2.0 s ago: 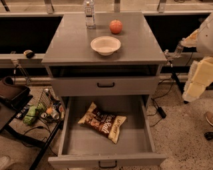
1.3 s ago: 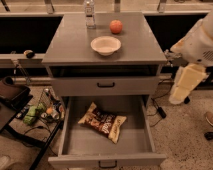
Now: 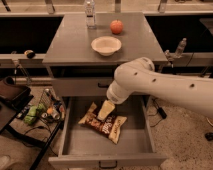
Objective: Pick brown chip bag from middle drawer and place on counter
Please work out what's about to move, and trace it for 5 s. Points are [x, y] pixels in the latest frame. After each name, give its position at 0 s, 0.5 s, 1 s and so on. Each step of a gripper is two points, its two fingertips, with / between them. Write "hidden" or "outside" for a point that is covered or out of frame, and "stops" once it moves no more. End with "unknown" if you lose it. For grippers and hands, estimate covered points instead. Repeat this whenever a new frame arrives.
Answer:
robot gripper with yellow fingers: [100, 119]/[107, 96] [98, 116]/[106, 94] [95, 122]/[103, 102] [96, 131]/[103, 112] [95, 133]/[102, 115] [91, 133]/[98, 116] [89, 132]/[96, 115] [87, 126]/[95, 110] [85, 121]/[93, 107] [86, 121]/[94, 107] [89, 122]/[96, 108]

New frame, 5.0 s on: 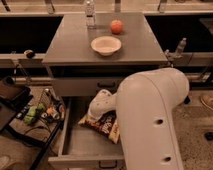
brown chip bag: [103, 123] [103, 122] [103, 122] [104, 122] [104, 122] [105, 123] [107, 128] [109, 121] [115, 112] [124, 102] [122, 95]
robot gripper with yellow fingers: [89, 122]/[96, 108] [97, 134]/[103, 116] [102, 139]/[107, 121] [104, 136]/[107, 123] [105, 134]/[107, 125] [107, 134]/[108, 127] [110, 136]/[111, 130] [114, 131]/[117, 126] [121, 120]/[123, 115] [128, 107]/[131, 102] [127, 98]/[130, 93]

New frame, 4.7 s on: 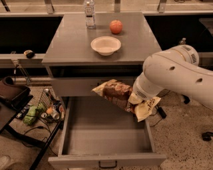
brown chip bag: [127, 99] [120, 93] [114, 86] [102, 62] [89, 38] [90, 23] [90, 9] [81, 9] [73, 12] [66, 19] [64, 27]
robot gripper with yellow fingers: [130, 103]/[133, 98] [125, 96]/[128, 91] [120, 90]/[123, 84] [109, 66]/[113, 61] [99, 42]/[102, 37] [95, 29]/[99, 23] [92, 15]/[95, 10] [80, 14]/[84, 9] [69, 16]/[74, 11] [61, 22]/[66, 18] [59, 30]/[65, 26]

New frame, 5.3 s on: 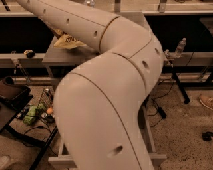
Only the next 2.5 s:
brown chip bag: [63, 31] [63, 31] [63, 31] [63, 39] [64, 41] [64, 41]
robot gripper with yellow fingers: [58, 34]/[64, 30] [58, 34]/[64, 30] [58, 34]/[65, 30] [53, 36]/[70, 26] [48, 39]/[74, 20] [48, 27]/[75, 7]

